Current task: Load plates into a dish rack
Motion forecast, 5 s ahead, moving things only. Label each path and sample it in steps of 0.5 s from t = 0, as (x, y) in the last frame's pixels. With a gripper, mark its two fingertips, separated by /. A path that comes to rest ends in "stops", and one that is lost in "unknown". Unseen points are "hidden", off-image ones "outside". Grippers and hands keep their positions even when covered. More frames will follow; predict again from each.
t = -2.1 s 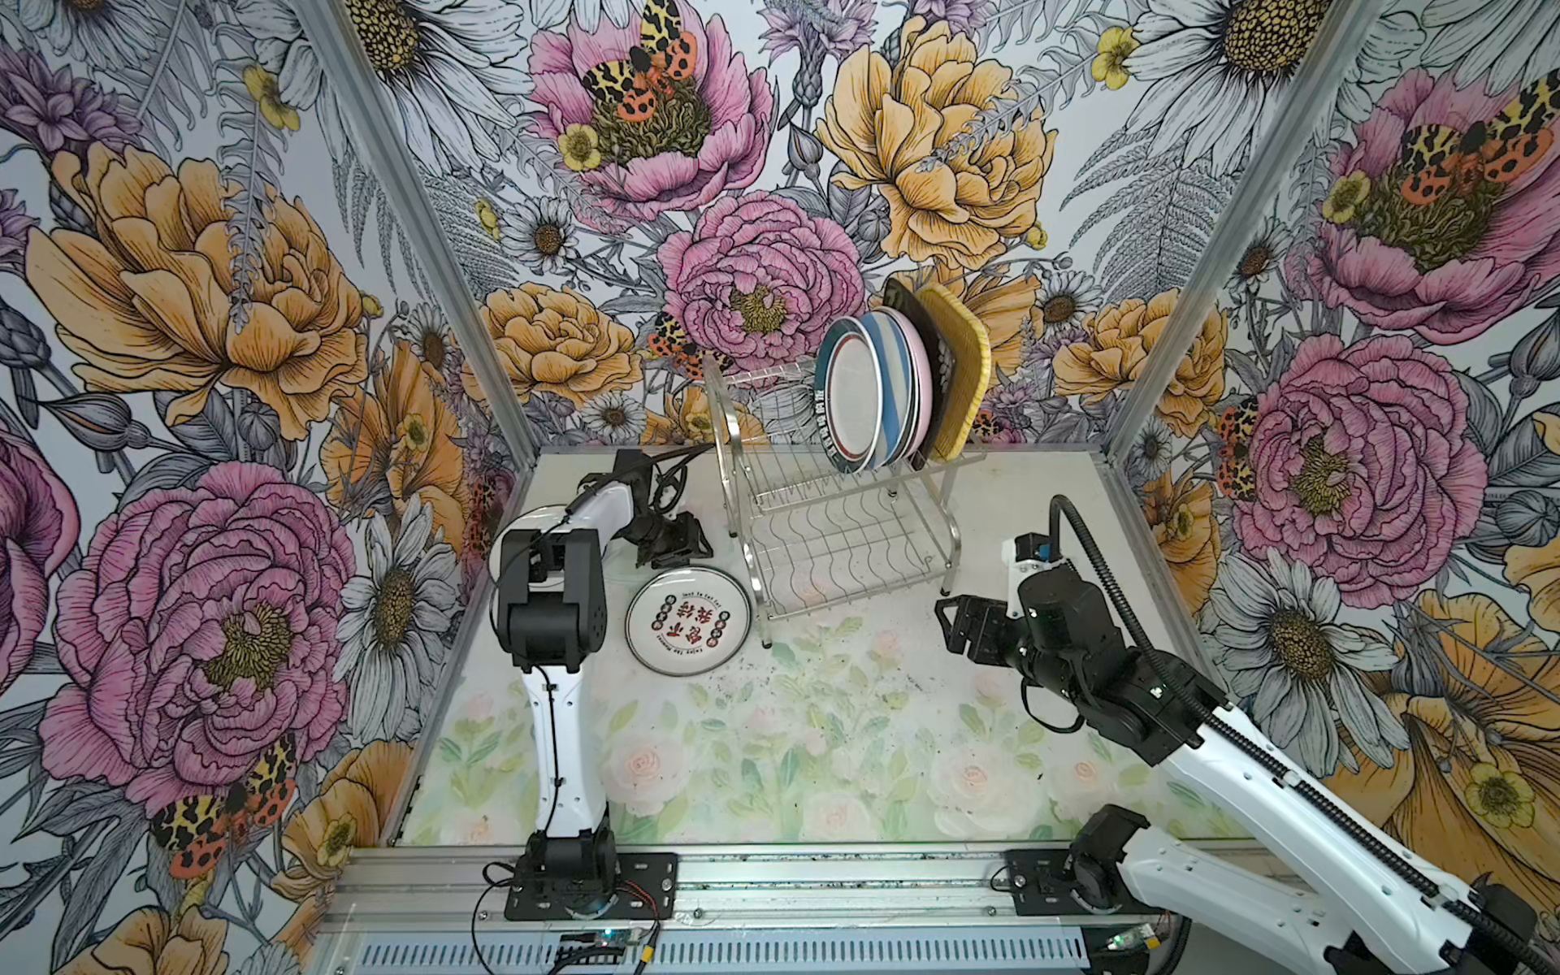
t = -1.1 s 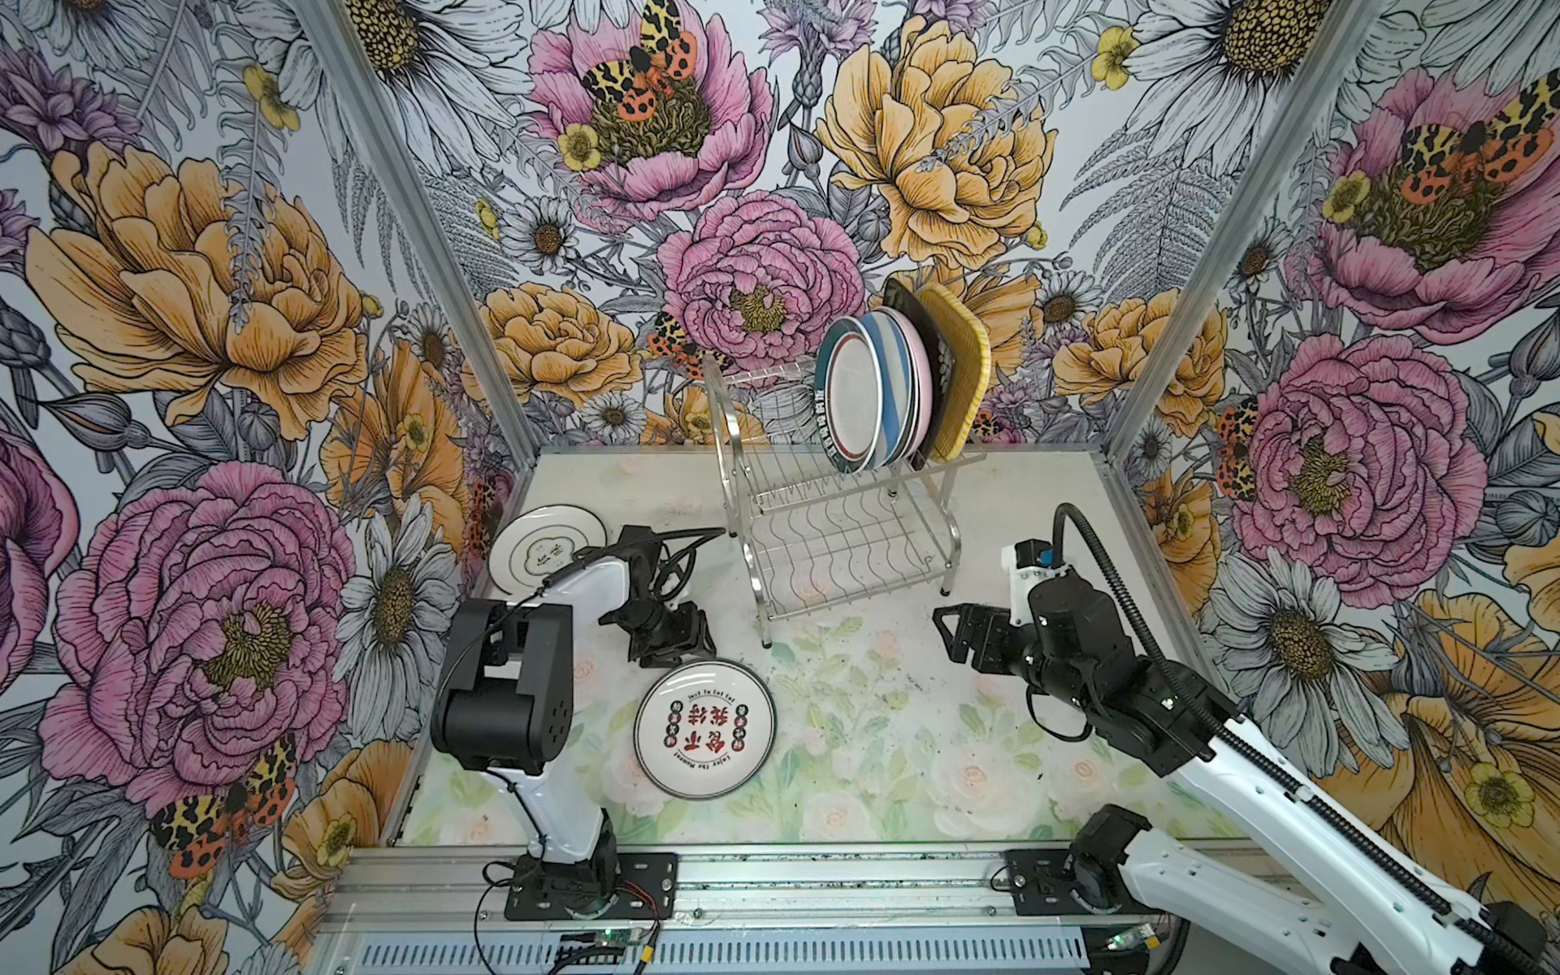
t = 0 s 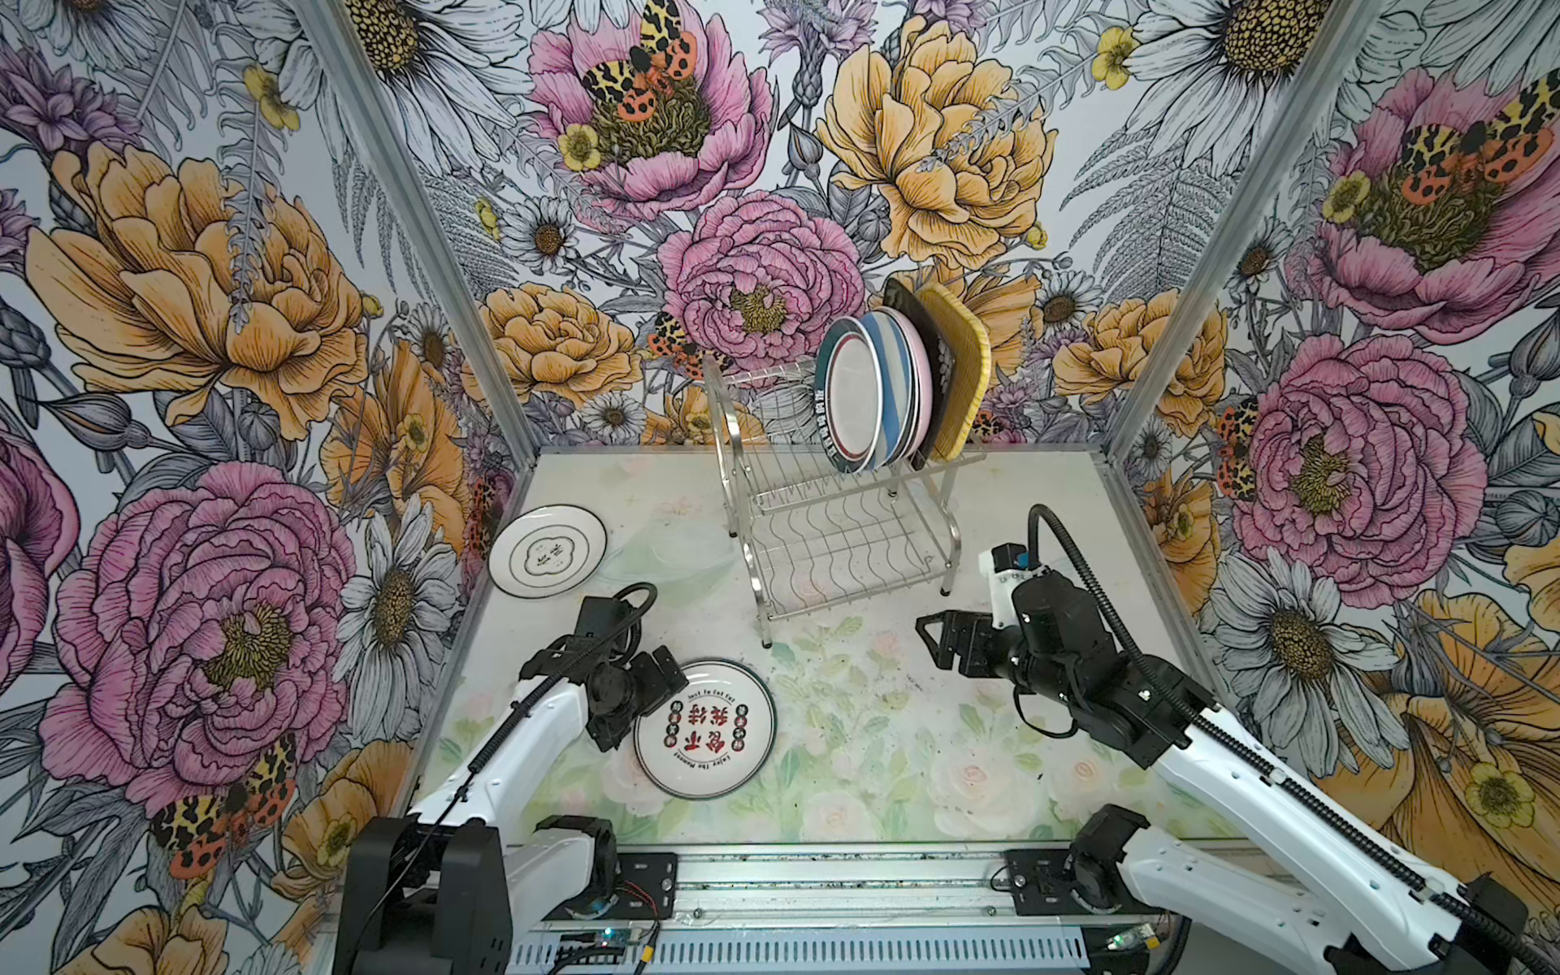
white plate with red characters: (704, 726) (732, 726) (783, 724) (795, 726) (802, 725) (816, 721) (828, 705) (847, 679) (861, 652) (878, 617) (890, 568)
robot's left gripper: (630, 725)/(681, 682) (664, 720)/(718, 689) (729, 713)/(782, 698) (728, 727)/(766, 713) (743, 728)/(762, 718) (762, 723)/(765, 721) (770, 705)/(772, 704) (786, 678)/(788, 677) (787, 675)/(789, 673) (738, 654)/(765, 636) (704, 652)/(742, 629)
robot's right gripper: (919, 623)/(968, 626) (918, 623)/(968, 626) (916, 624)/(966, 628) (915, 629)/(964, 631) (914, 633)/(963, 636) (913, 639)/(962, 642) (891, 663)/(936, 667) (865, 663)/(888, 666) (872, 658)/(876, 659) (893, 639)/(897, 639) (930, 552)/(936, 551)

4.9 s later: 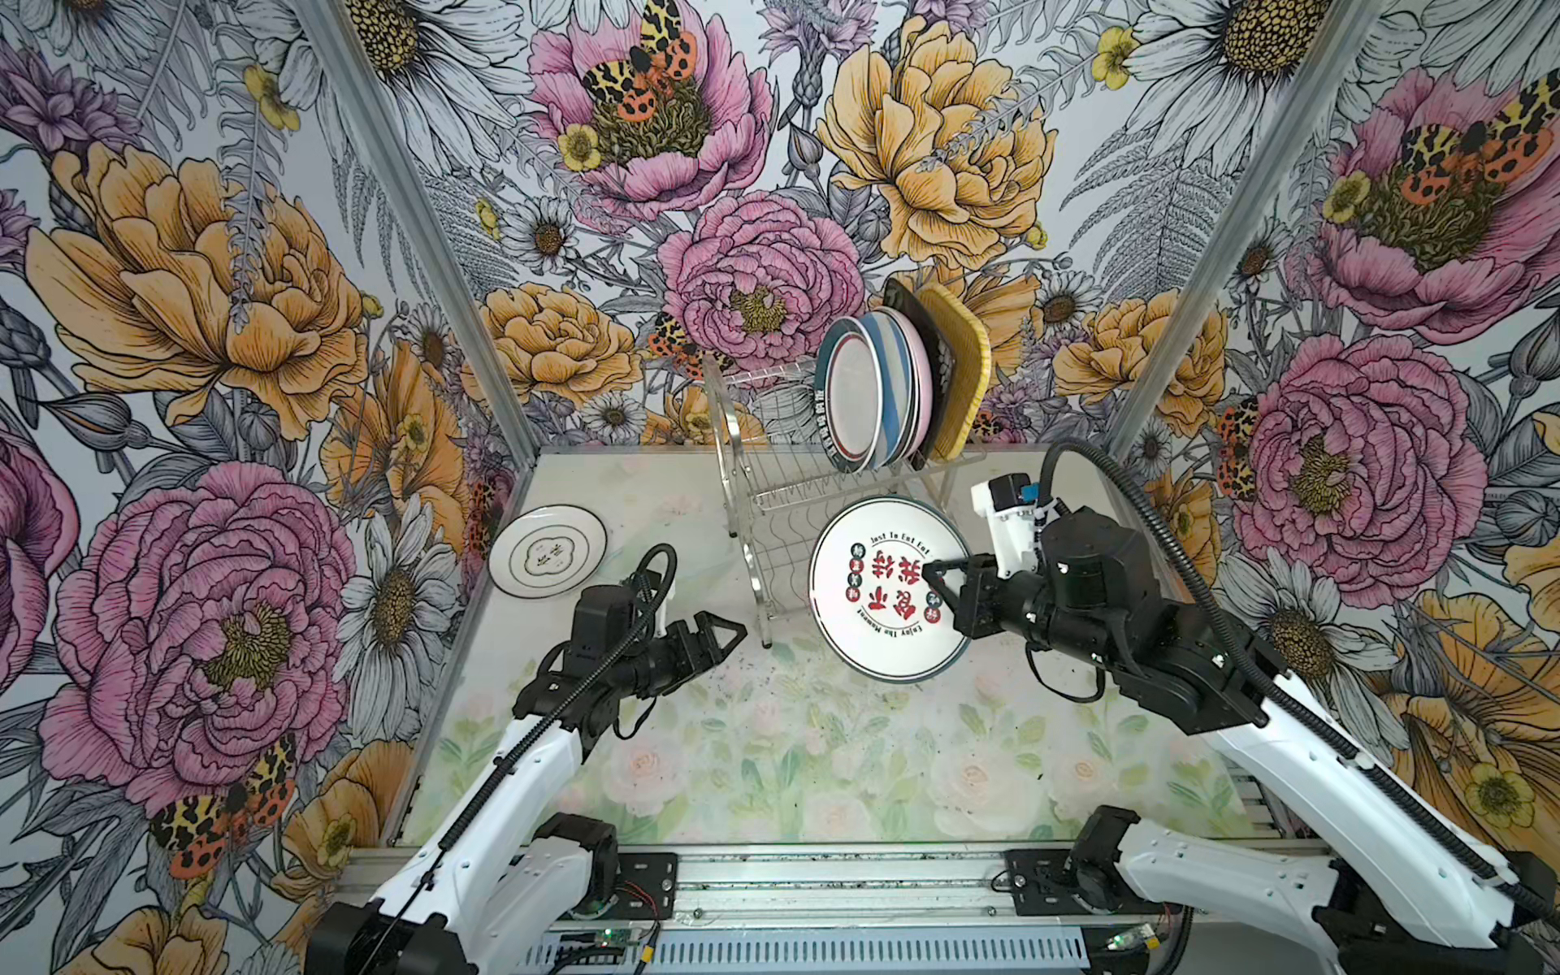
white plate with red characters: (892, 587) (877, 444) (814, 368) (824, 386) (831, 393) stops
robot's left gripper: (707, 654)/(744, 631) (697, 643)/(739, 622) (697, 645)/(740, 623) (695, 646)/(739, 624) (692, 645)/(737, 623) (691, 645)/(736, 622) (690, 646)/(734, 623) (688, 648)/(733, 624) (654, 643)/(699, 612) (594, 643)/(635, 600) (553, 641)/(580, 597)
robot's right gripper: (927, 568)/(933, 567) (910, 429)/(918, 428) (846, 352)/(855, 350) (829, 366)/(836, 364) (837, 361)/(845, 359) (830, 375)/(837, 373) (826, 381)/(846, 376) (824, 381)/(868, 370) (833, 408)/(893, 394) (864, 486)/(924, 472) (920, 560)/(975, 555)

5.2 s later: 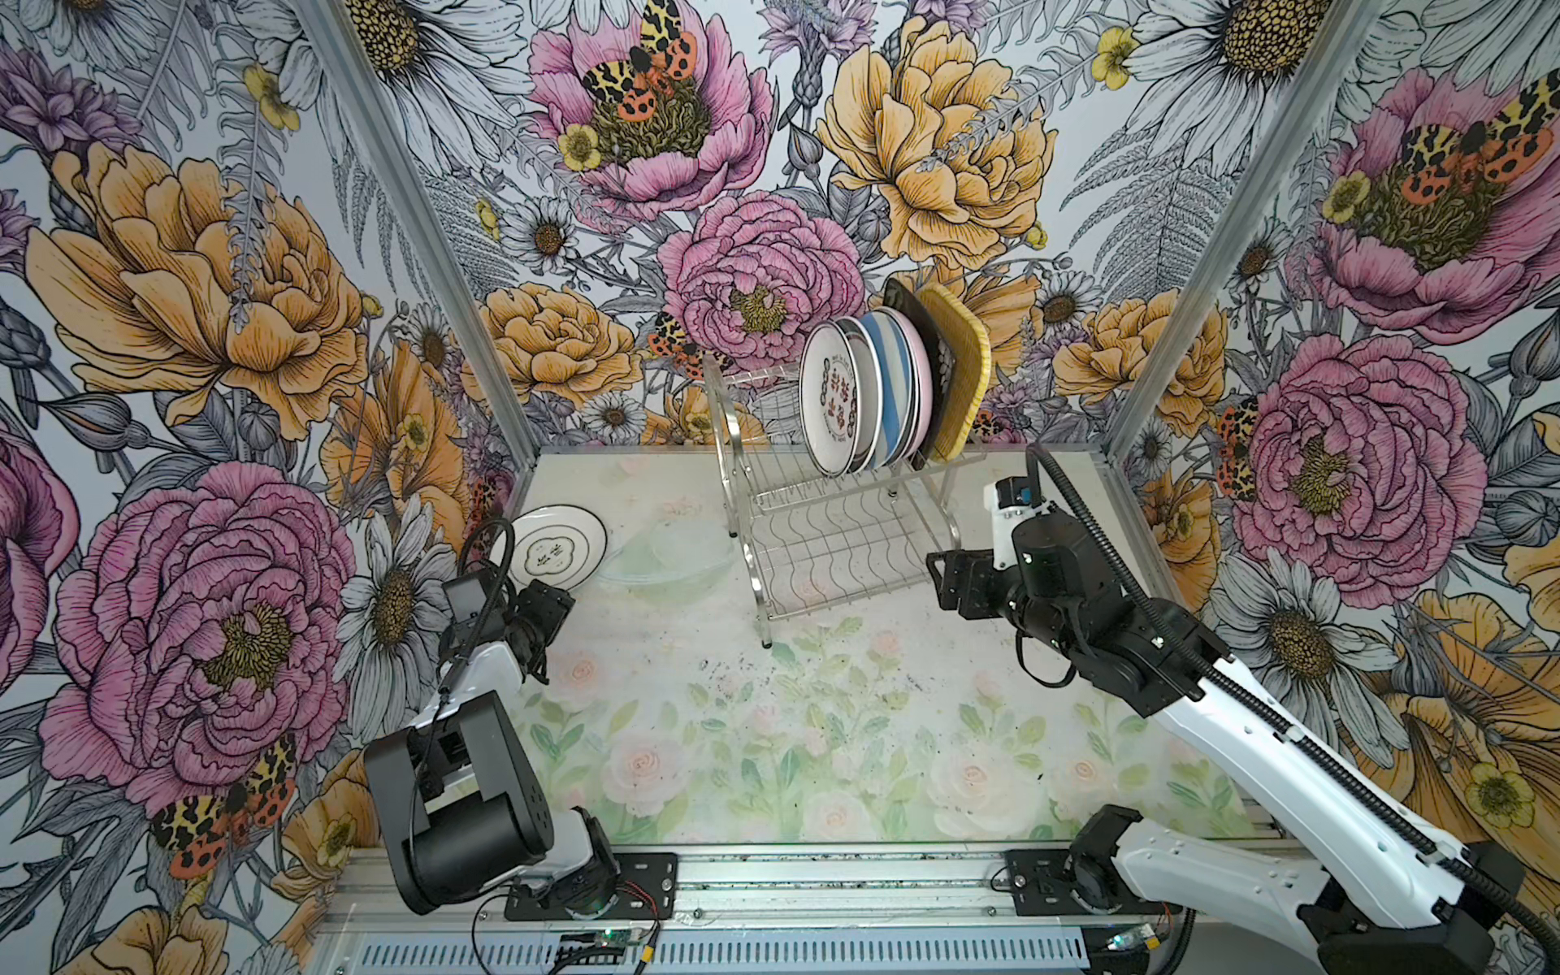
white plate with dark emblem: (548, 551) (548, 551) (548, 551) (550, 548) (555, 541) (565, 545) (589, 567) (625, 586) (648, 587) (680, 588) (717, 612)
robot's left gripper: (544, 634)/(566, 593) (535, 614)/(549, 581) (541, 606)/(551, 579) (540, 597)/(547, 575) (541, 591)/(542, 583) (543, 583)/(543, 580) (558, 607)/(559, 603) (600, 642)/(601, 638) (614, 636)/(615, 633) (639, 634)/(640, 631) (668, 653)/(669, 650)
robot's right gripper: (929, 558)/(982, 556) (948, 562)/(1000, 565) (950, 565)/(1000, 569) (949, 562)/(998, 566) (948, 562)/(996, 567) (946, 563)/(995, 569) (937, 577)/(983, 582) (910, 585)/(952, 588) (868, 601)/(909, 600) (818, 604)/(857, 595) (786, 609)/(825, 601)

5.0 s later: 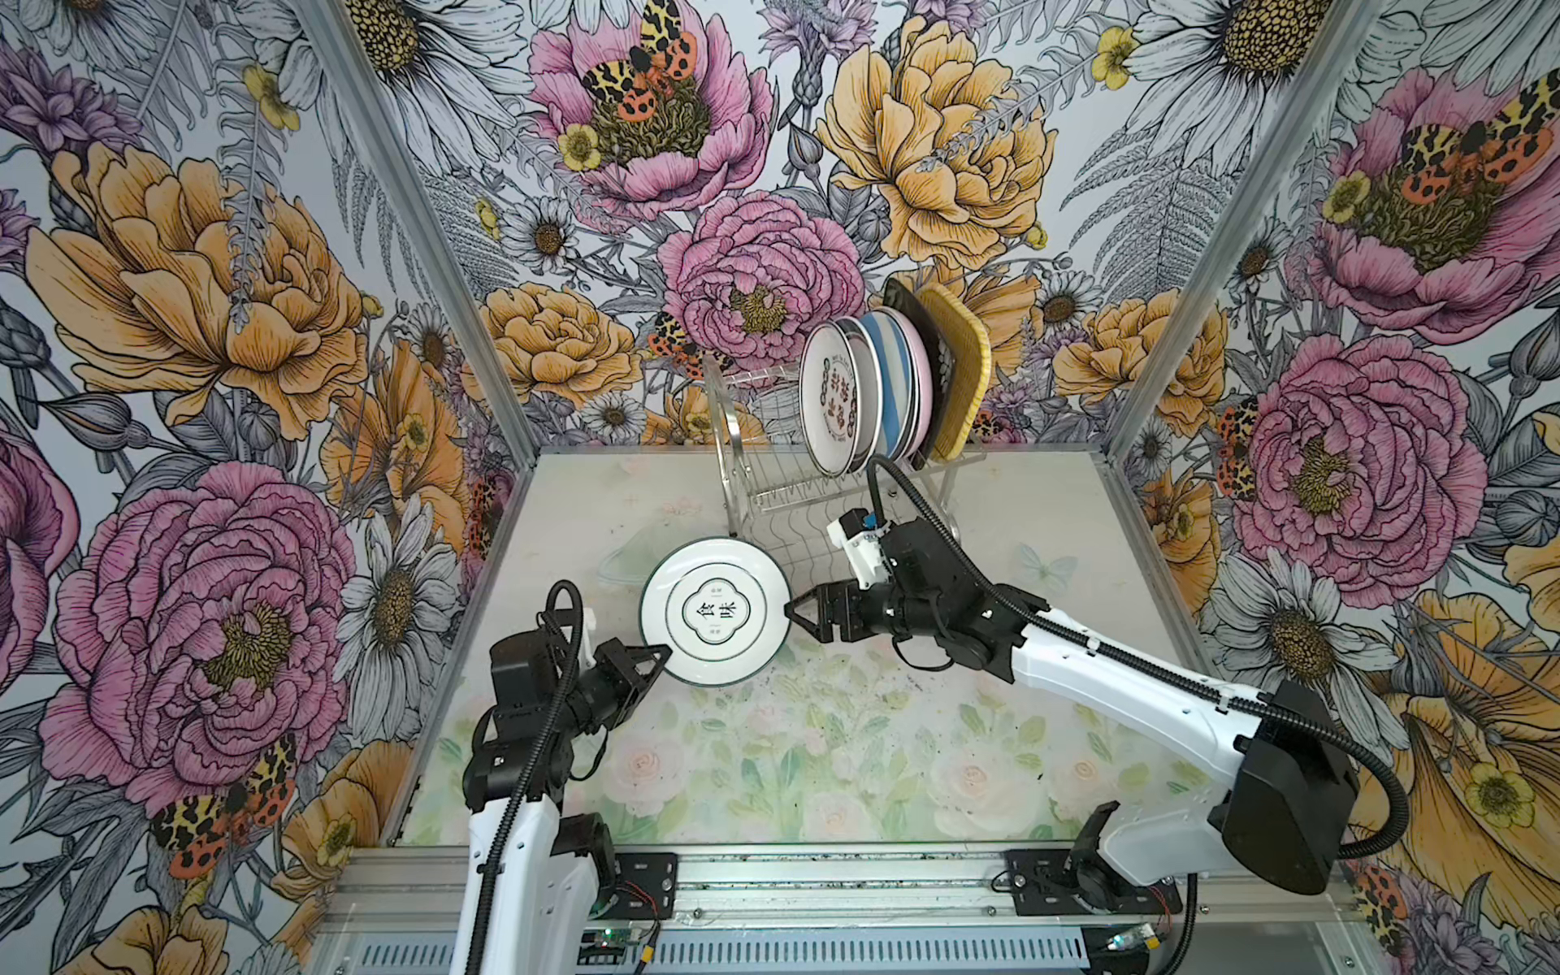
white plate with dark emblem: (717, 612) (736, 620) (752, 628) (771, 636) (794, 641) (818, 647) (846, 632) (859, 538) (843, 434) (827, 393) (819, 395)
robot's left gripper: (668, 653)/(669, 650) (692, 663)/(694, 661) (706, 666)/(707, 664) (707, 664)/(709, 662) (703, 666)/(714, 652) (676, 649)/(694, 625) (648, 621)/(675, 592) (640, 606)/(676, 575) stops
robot's right gripper: (786, 609)/(825, 601) (767, 604)/(802, 599) (773, 617)/(792, 616) (789, 612)/(793, 612) (791, 623)/(795, 622) (823, 627)/(827, 627) (875, 614)/(880, 613) (901, 519)/(908, 518) (875, 396)/(884, 394) (849, 367)/(858, 365) (835, 366)/(844, 365)

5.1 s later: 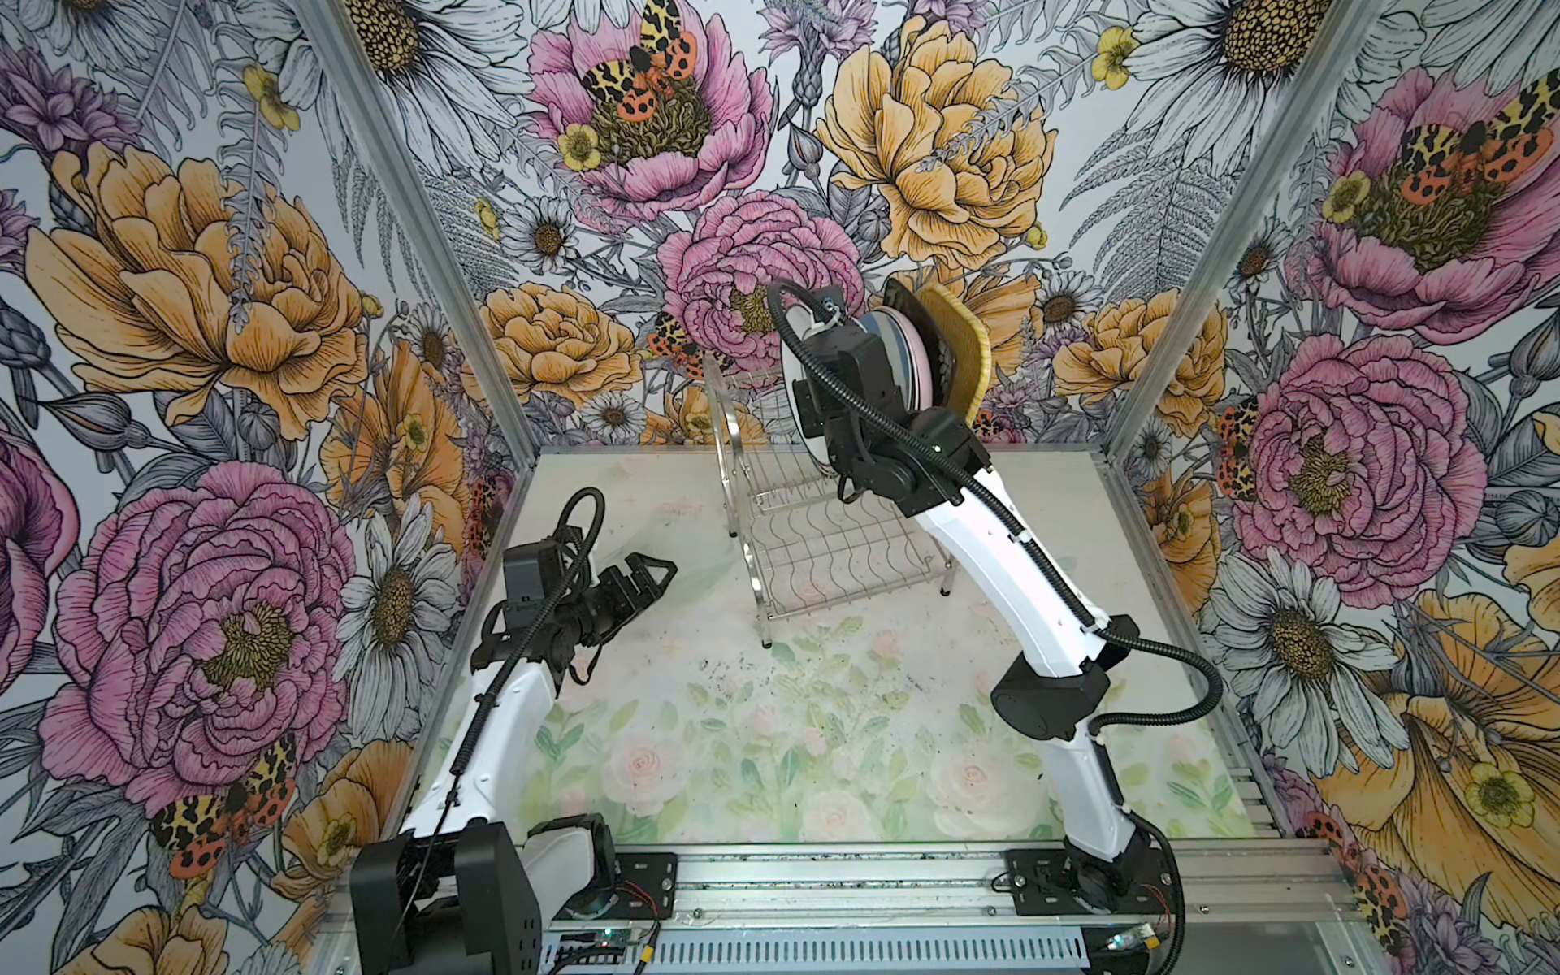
robot's left gripper: (636, 600)/(674, 568) (638, 602)/(675, 569) (638, 603)/(675, 570) (638, 603)/(675, 570) (638, 603)/(675, 570) (645, 601)/(685, 573) (640, 592)/(686, 569) (622, 576)/(676, 559) (599, 566)/(657, 551) stops
robot's right gripper: (834, 365)/(842, 363) (824, 374)/(832, 372) (821, 378)/(830, 376) (810, 380)/(837, 373) (805, 377)/(849, 366) (819, 398)/(876, 381) (877, 474)/(940, 456) (956, 529)/(1022, 523) (1004, 554)/(1071, 558) (1019, 568)/(1081, 575) (1015, 560)/(1077, 564)

